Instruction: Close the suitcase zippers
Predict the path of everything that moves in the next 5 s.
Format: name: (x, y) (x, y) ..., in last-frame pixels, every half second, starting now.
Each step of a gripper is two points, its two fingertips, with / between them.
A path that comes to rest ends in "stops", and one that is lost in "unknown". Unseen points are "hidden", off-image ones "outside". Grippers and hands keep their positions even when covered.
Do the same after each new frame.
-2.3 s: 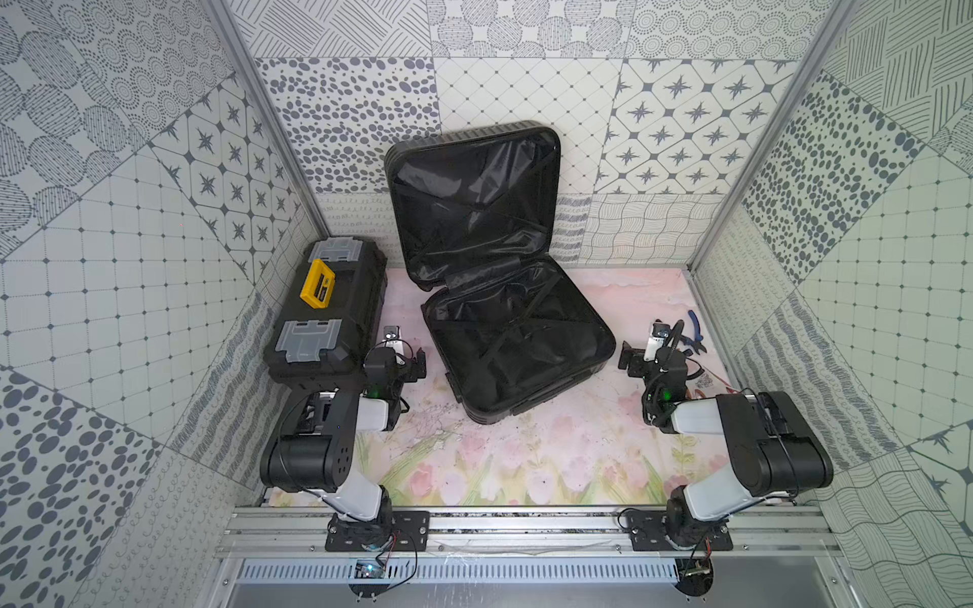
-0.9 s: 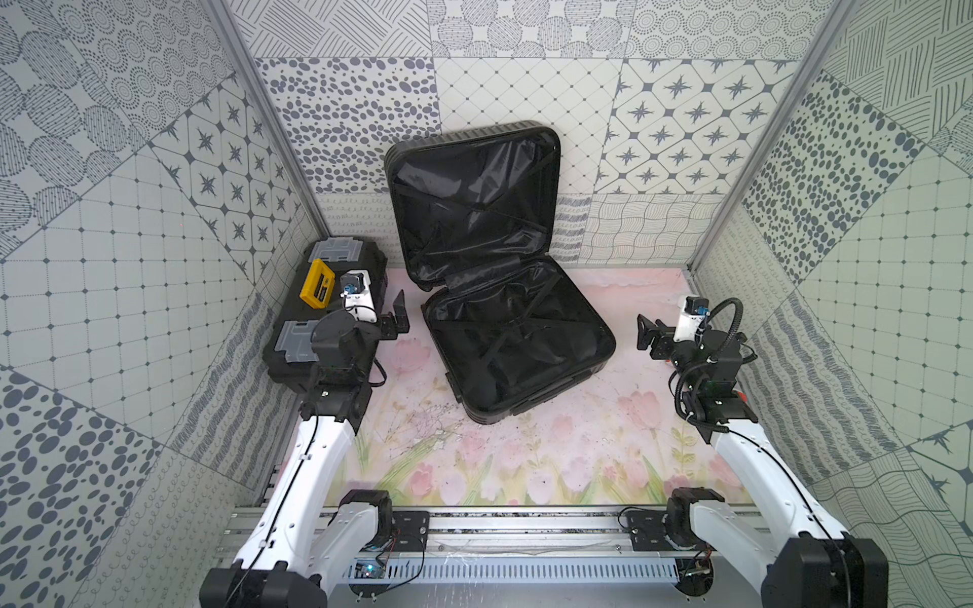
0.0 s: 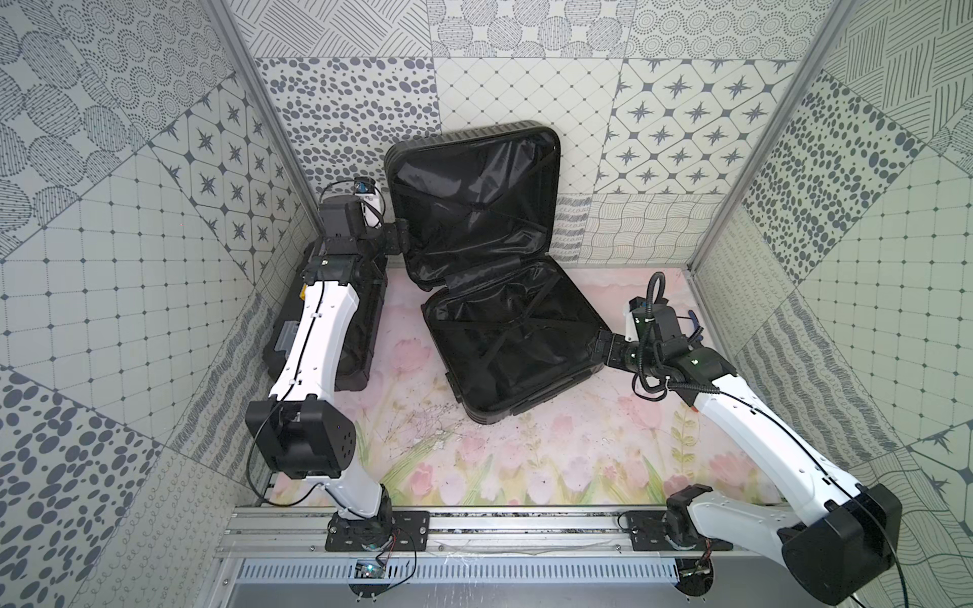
black hard-shell suitcase: (496, 274) (496, 275) (497, 278) (504, 292) (512, 313) (513, 328) stops
robot's left gripper: (372, 223)/(406, 223) (395, 207)/(400, 207) (400, 210)/(403, 210) (412, 238)/(415, 238) (419, 300)/(425, 300) (426, 370)/(447, 373) (396, 403)/(420, 395) (403, 354)/(432, 338) (412, 320)/(435, 302) (421, 291)/(440, 277) (448, 262)/(466, 254)
robot's right gripper: (588, 343)/(623, 353) (588, 355)/(624, 372) (583, 356)/(606, 376) (598, 381)/(599, 383) (595, 381)/(596, 382) (593, 369)/(607, 387) (638, 324)/(664, 344) (591, 294)/(615, 302) (575, 316)/(597, 320) (574, 329)/(597, 329) (558, 368)/(586, 369)

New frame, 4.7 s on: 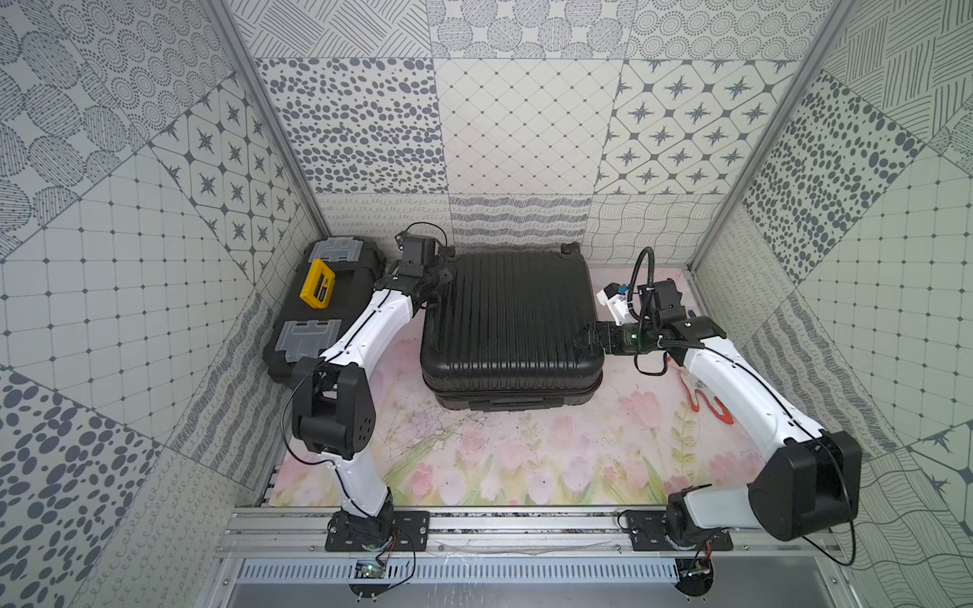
black hard-shell suitcase: (511, 328) (512, 330) (512, 331) (512, 331) (512, 331) (512, 331) (510, 330) (491, 337) (489, 337) (499, 334) (520, 332)
robot's left gripper: (431, 278)/(449, 267) (454, 257)/(473, 250) (432, 277)/(455, 267) (430, 392)/(452, 373) (451, 427)/(464, 406) (471, 415)/(479, 394) (479, 400)/(479, 398) (436, 403)/(437, 401) (420, 391)/(422, 390) (425, 380)/(427, 379) (439, 348)/(441, 347)
robot's right gripper: (569, 342)/(594, 343) (563, 372)/(593, 373) (601, 319)/(631, 322) (577, 287)/(603, 288) (571, 288)/(596, 286) (571, 288)/(597, 286) (574, 289)/(599, 286) (581, 292)/(608, 288) (557, 307)/(578, 298) (558, 309)/(580, 301) (578, 339)/(604, 334)

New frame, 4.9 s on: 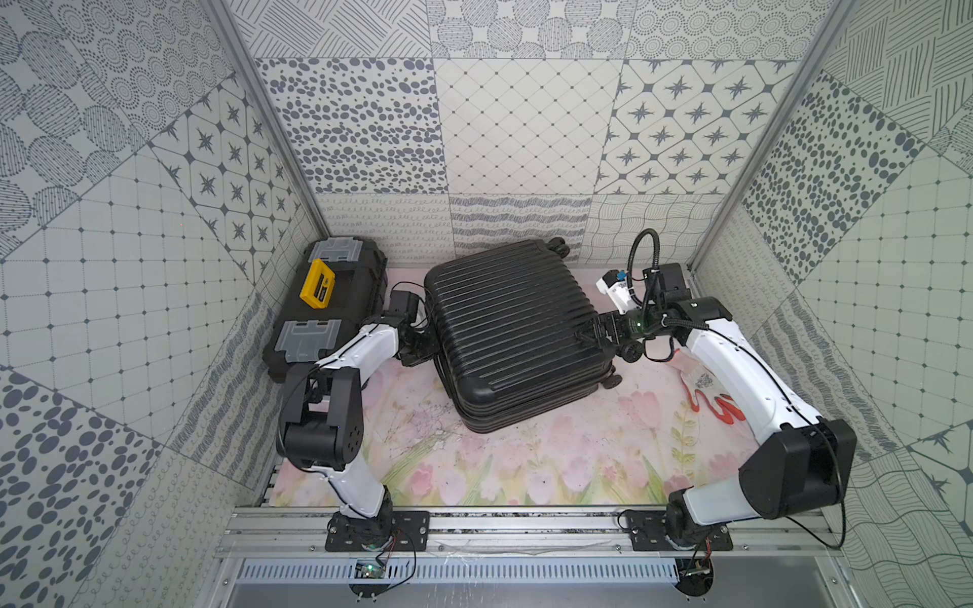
black hard-shell suitcase: (518, 333) (532, 325) (533, 325) (532, 326) (526, 327) (524, 327) (519, 326) (515, 324) (514, 323) (514, 326) (550, 334)
robot's left gripper: (436, 353)/(439, 352) (449, 329)/(455, 326) (446, 335)/(456, 331) (452, 340)/(454, 339) (444, 341)/(447, 340) (443, 342)/(445, 341) (440, 342)/(442, 341) (439, 338)/(441, 338) (439, 335)/(441, 335) (439, 338)/(441, 337) (456, 354)/(459, 353)
robot's right gripper: (576, 336)/(602, 330) (588, 343)/(618, 342) (595, 335)/(627, 336) (598, 333)/(630, 333) (592, 376)/(620, 366) (593, 395)/(614, 391) (587, 389)/(600, 385) (583, 388)/(590, 383) (585, 385)/(587, 384) (574, 401)/(575, 400) (537, 419)/(537, 418)

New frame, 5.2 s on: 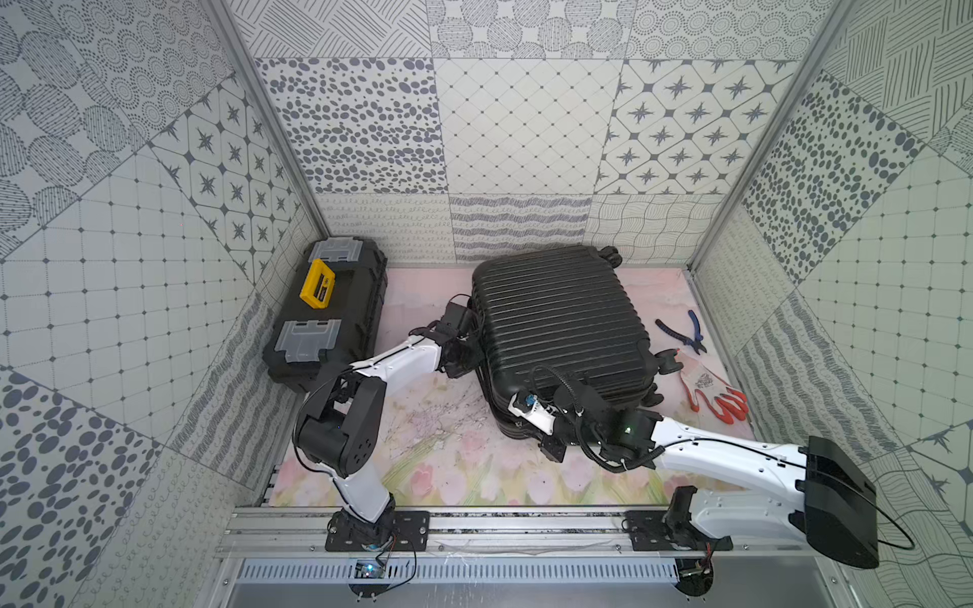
black hard-shell suitcase: (564, 337) (564, 344) (542, 341) (534, 335) (541, 331) (542, 327) (540, 323) (542, 320) (546, 319) (544, 327) (543, 334)
robot's left gripper: (479, 364)/(481, 362) (484, 379)/(486, 377) (468, 393)/(471, 389) (475, 393)/(476, 391) (484, 391)/(484, 389) (486, 387)/(487, 385) (492, 386)/(493, 384) (503, 382)/(503, 380) (509, 389)/(510, 387) (506, 409)/(511, 396) (469, 395)/(484, 376)
robot's right gripper: (520, 431)/(520, 430) (539, 443)/(540, 442) (557, 430)/(558, 429) (555, 434)/(555, 433) (546, 436)/(547, 435) (535, 430)/(536, 429) (535, 413)/(536, 412) (526, 398)/(527, 397) (513, 389)/(513, 388) (523, 410)/(538, 395) (562, 356)/(587, 342)

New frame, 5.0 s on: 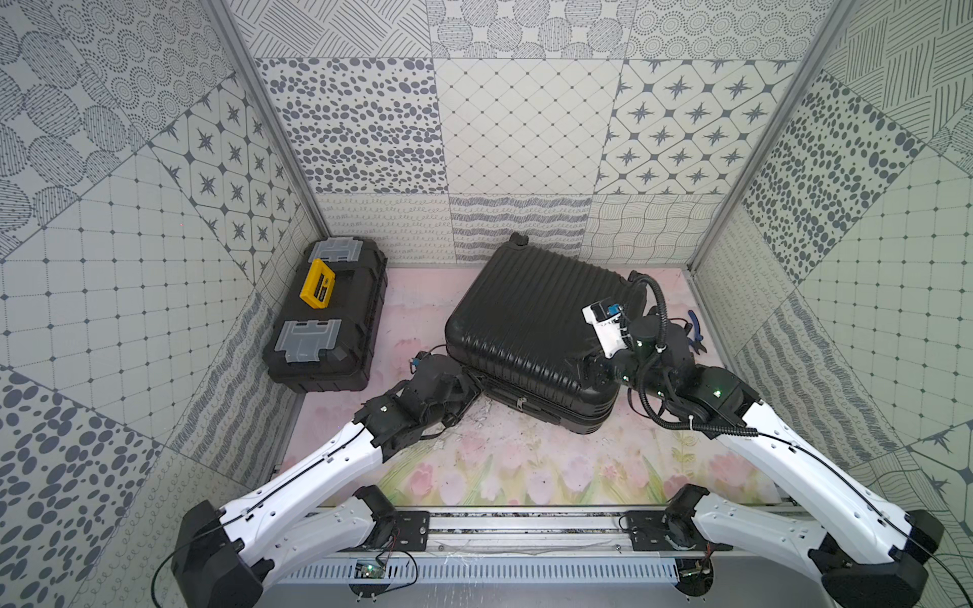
robot's left gripper: (469, 395)/(484, 376) (437, 326)/(461, 316) (460, 300)/(481, 296) (458, 295)/(478, 293) (463, 305)/(480, 302) (464, 325)/(483, 323) (467, 372)/(487, 367) (429, 346)/(454, 333) (432, 282)/(453, 267) (442, 261)/(461, 248) (446, 271)/(461, 264)
robot's right gripper: (562, 356)/(587, 342) (620, 320)/(651, 327) (617, 321)/(644, 333) (612, 323)/(639, 335) (610, 321)/(636, 332) (613, 313)/(638, 320) (592, 286)/(614, 286) (597, 272)/(627, 270) (594, 316)/(624, 316) (591, 360)/(622, 361) (592, 368)/(624, 371)

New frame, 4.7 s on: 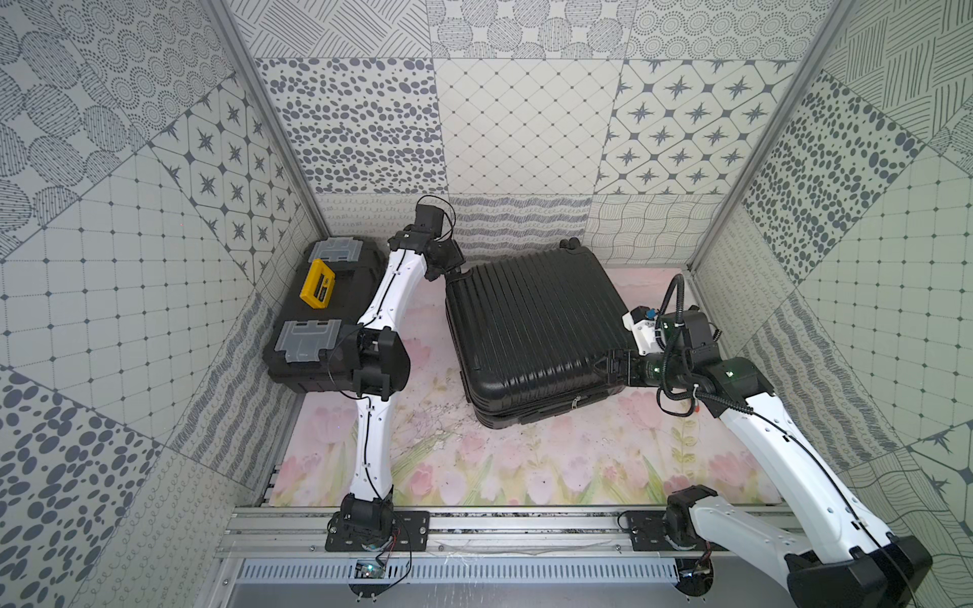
black hard-shell suitcase: (544, 334) (537, 341) (529, 348) (525, 346) (523, 337) stops
robot's left gripper: (442, 270)/(461, 259) (447, 269)/(460, 263) (431, 292)/(444, 284) (410, 337)/(421, 324) (415, 359)/(422, 343) (400, 373)/(429, 340) (392, 342)/(431, 360) (414, 339)/(427, 371) (423, 344)/(425, 376) (429, 351)/(428, 371) (430, 356)/(428, 373)
robot's right gripper: (592, 364)/(623, 366) (592, 372)/(624, 376) (585, 370)/(611, 380) (589, 343)/(611, 354) (584, 309)/(606, 314) (601, 316)/(624, 316) (604, 332)/(628, 328) (603, 344)/(627, 338) (603, 349)/(627, 345) (605, 353)/(629, 349) (613, 355)/(638, 354)

